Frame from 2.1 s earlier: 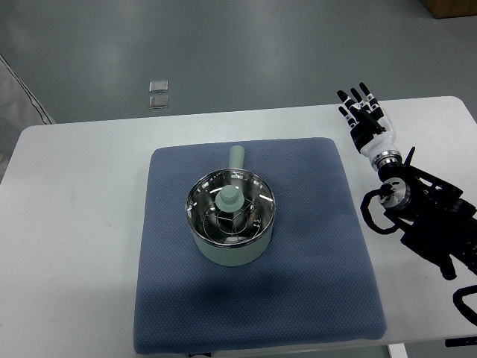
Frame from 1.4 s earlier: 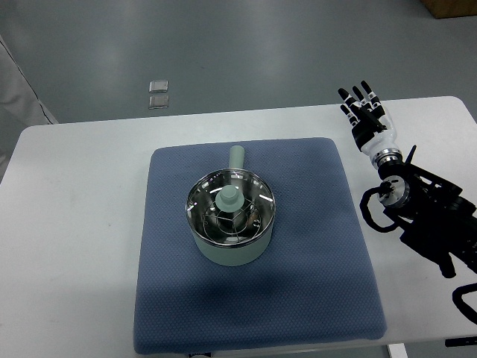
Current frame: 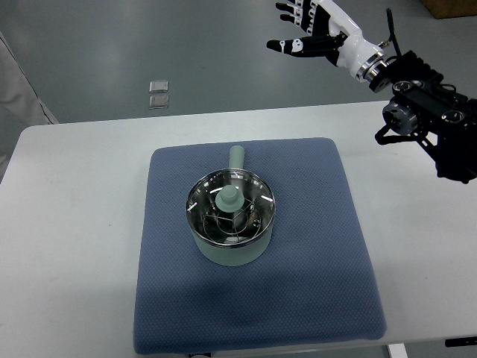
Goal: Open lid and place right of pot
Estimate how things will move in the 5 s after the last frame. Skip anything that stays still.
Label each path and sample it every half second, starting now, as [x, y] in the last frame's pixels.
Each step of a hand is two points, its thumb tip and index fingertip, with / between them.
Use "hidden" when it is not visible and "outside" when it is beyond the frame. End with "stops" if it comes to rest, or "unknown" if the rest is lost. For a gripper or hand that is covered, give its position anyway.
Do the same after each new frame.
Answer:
white and black robot hand: [268, 45]/[280, 0] [237, 151]/[177, 112] [262, 167]/[201, 161] [264, 185]/[205, 182] [256, 199]/[196, 196] [256, 200]/[202, 197] [258, 200]/[204, 198] [257, 200]/[208, 199] [249, 199]/[214, 201] [243, 198]/[218, 202] [240, 197]/[220, 202]

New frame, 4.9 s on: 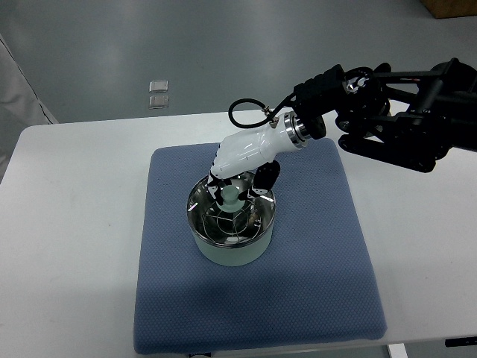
glass lid with green knob: [231, 207] [230, 205] [230, 198] [235, 181] [259, 156] [286, 157] [301, 164] [304, 176] [306, 180] stops
white and black robot hand: [240, 198]/[221, 203] [239, 194]/[220, 199] [239, 187]/[221, 192] [245, 170]/[226, 173] [268, 146]/[249, 148] [295, 148]/[277, 149] [309, 157]/[292, 156] [312, 170]/[296, 167] [303, 163]/[284, 139] [292, 143]/[274, 94] [312, 124]/[319, 86]

